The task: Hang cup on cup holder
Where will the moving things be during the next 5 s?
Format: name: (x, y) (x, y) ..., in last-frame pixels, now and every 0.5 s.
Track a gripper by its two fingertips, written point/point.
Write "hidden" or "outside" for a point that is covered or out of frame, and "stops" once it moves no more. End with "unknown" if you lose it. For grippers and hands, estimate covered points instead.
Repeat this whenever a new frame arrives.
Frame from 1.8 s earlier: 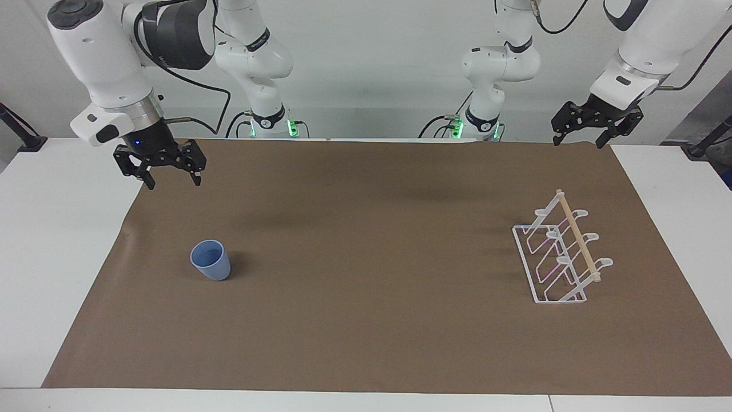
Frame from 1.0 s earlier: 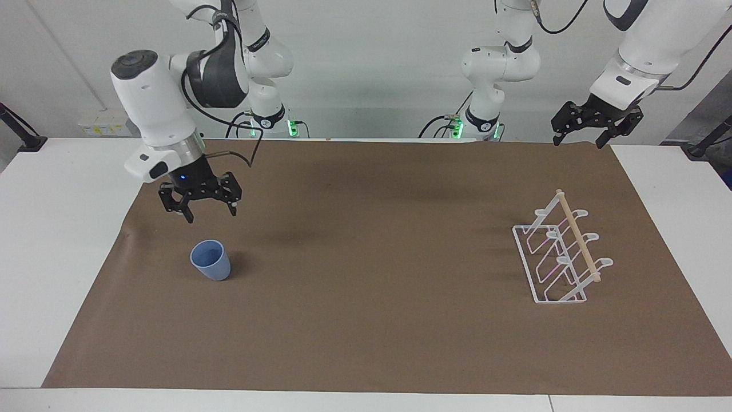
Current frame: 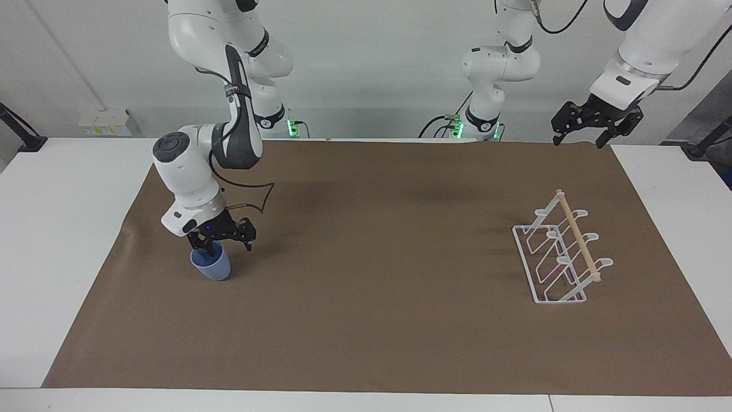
blue plastic cup: (210, 260) (210, 258) (207, 257) (195, 245) (199, 213) (283, 194) (381, 168) (406, 155) (397, 161) (393, 168) (391, 173)
robot's left gripper: (558, 142)/(598, 144) (558, 142)/(598, 144) (558, 142)/(598, 144) (558, 142)/(598, 144) (558, 142)/(598, 144) (558, 142)/(598, 144) (558, 142)/(598, 144) (550, 134)/(590, 148) (528, 128)/(555, 157) (491, 137)/(511, 167) (464, 142)/(479, 170)
robot's right gripper: (215, 255)/(249, 249) (224, 256)/(244, 253) (223, 257)/(225, 257) (213, 248)/(215, 247) (198, 200)/(200, 200) (299, 193)/(301, 192) (399, 158)/(401, 157) (422, 145)/(423, 144) (414, 151)/(416, 150) (407, 162)/(409, 161) (406, 165)/(408, 164)

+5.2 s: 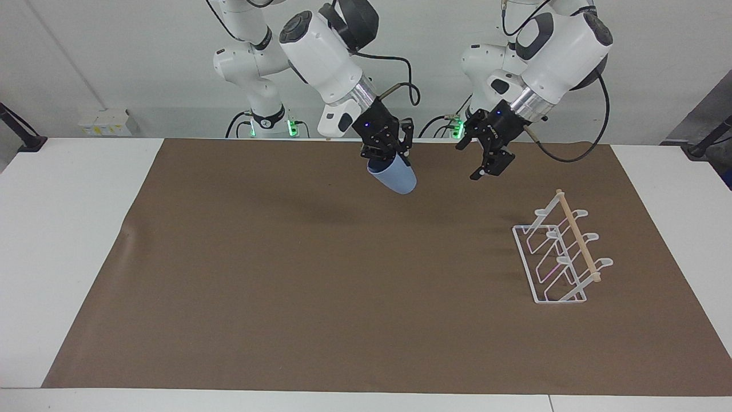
blue plastic cup: (391, 173) (391, 173) (391, 173) (391, 173) (391, 173) (391, 173) (391, 173) (390, 174) (390, 173) (391, 172) (409, 179)
robot's left gripper: (460, 150)/(474, 178) (443, 163)/(456, 190) (425, 169)/(438, 197) (404, 158)/(417, 186) (397, 160)/(410, 187) (392, 161)/(406, 189) (387, 161)/(400, 187) (386, 164)/(397, 188) (385, 164)/(396, 187) (388, 164)/(399, 187) (407, 172)/(419, 195)
robot's right gripper: (406, 165)/(408, 164) (406, 165)/(408, 164) (406, 166)/(408, 165) (406, 166)/(408, 165) (406, 166)/(408, 165) (406, 166)/(408, 165) (406, 166)/(408, 165) (405, 167)/(407, 166) (400, 170)/(405, 167) (384, 177)/(408, 165) (373, 180)/(407, 165)

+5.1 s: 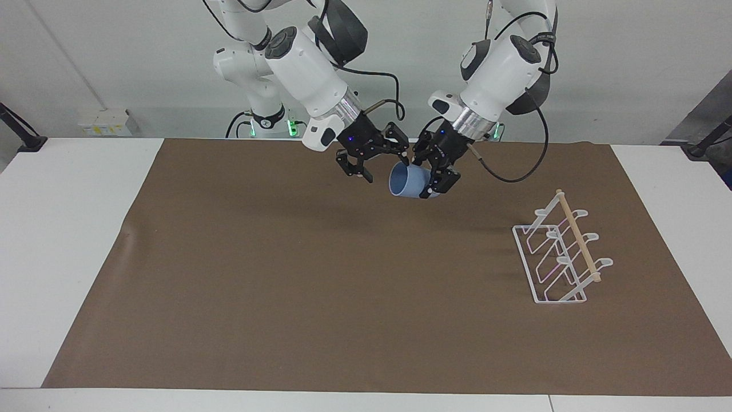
blue plastic cup: (412, 180) (460, 194) (511, 197) (552, 199) (562, 218) (586, 222) (586, 240) (580, 244) (573, 249) (548, 270) (546, 272)
robot's left gripper: (410, 174)/(422, 196) (458, 186)/(472, 209) (524, 189)/(542, 209) (550, 189)/(567, 209) (562, 207)/(575, 229) (586, 209)/(602, 231) (582, 231)/(596, 255) (578, 233)/(594, 254) (578, 233)/(593, 254) (582, 231)/(600, 257) (581, 218)/(611, 241)
robot's right gripper: (373, 180)/(406, 165) (373, 180)/(406, 164) (363, 185)/(397, 171) (347, 193)/(383, 180) (308, 204)/(346, 195) (253, 204)/(295, 197) (240, 180)/(282, 176) (222, 154)/(264, 155) (207, 133)/(250, 136) (180, 129)/(222, 129) (185, 131)/(226, 131)

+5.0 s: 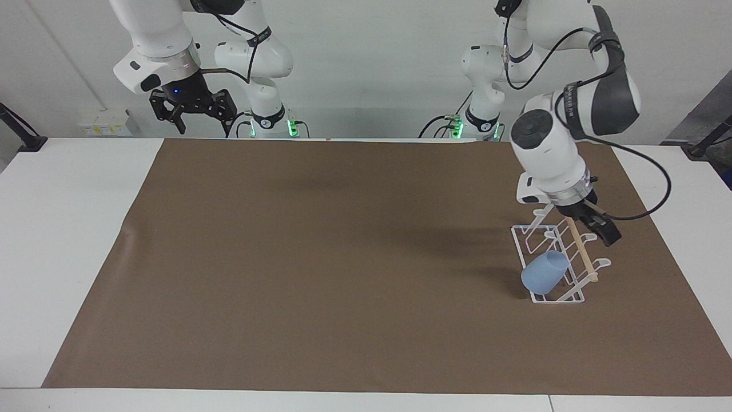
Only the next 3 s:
robot's left gripper: (580, 219)/(610, 242) (577, 211)/(615, 232) (557, 179)/(599, 194) (555, 178)/(597, 191) (546, 168)/(587, 176) (564, 144)/(605, 151) (569, 141)/(612, 148)
robot's right gripper: (185, 131)/(226, 131) (196, 141)/(236, 140) (196, 140)/(236, 139) (194, 137)/(234, 137) stops

